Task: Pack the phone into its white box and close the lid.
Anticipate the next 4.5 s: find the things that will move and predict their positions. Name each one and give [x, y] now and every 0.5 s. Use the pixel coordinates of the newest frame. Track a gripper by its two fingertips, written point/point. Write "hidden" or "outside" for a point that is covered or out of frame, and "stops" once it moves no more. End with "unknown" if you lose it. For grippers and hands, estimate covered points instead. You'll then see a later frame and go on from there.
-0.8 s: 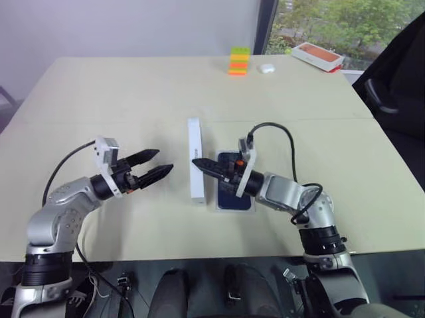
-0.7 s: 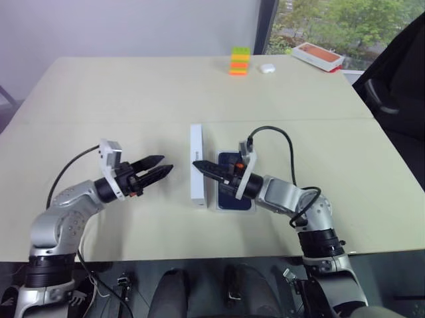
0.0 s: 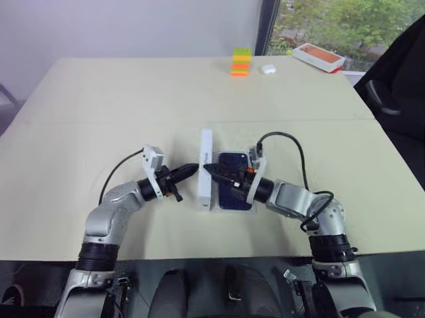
white phone box lid: [206, 170] [219, 174] [222, 178] [224, 179] [229, 177] [240, 177] [240, 178] stops
left gripper: [199, 166]/[198, 164] [216, 164]/[214, 162] [222, 158]/[220, 156] [199, 177]/[197, 175] [209, 187]/[207, 184] [218, 184]/[217, 182] [221, 180]/[219, 178] [240, 158]/[238, 156] [221, 200]/[220, 197] [181, 166]/[169, 153]
right gripper: [203, 166]/[205, 165] [244, 165]/[251, 161] [262, 165]/[270, 154] [256, 164]/[257, 162] [249, 174]/[250, 172] [258, 179]/[259, 176] [256, 177]/[257, 175] [245, 156]/[246, 154] [250, 201]/[251, 199] [262, 172]/[271, 148]

